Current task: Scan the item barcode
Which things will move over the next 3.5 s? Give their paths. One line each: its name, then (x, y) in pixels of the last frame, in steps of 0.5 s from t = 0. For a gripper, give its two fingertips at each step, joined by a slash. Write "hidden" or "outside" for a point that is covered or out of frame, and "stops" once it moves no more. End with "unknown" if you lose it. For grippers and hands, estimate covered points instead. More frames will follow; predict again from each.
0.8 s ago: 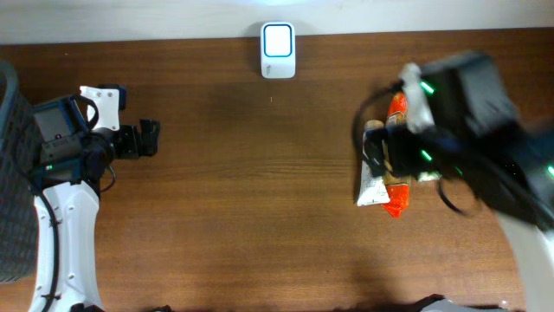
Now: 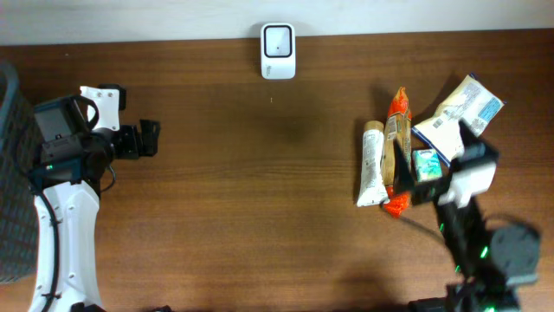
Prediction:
robot's left gripper: (116, 123)/(158, 124) (116, 124)/(158, 125) (116, 123)/(158, 124) (109, 145)/(157, 147) (135, 186)/(185, 191) (138, 196)/(186, 199) stops
robot's right gripper: (395, 146)/(453, 128) (374, 196)/(419, 182) stops

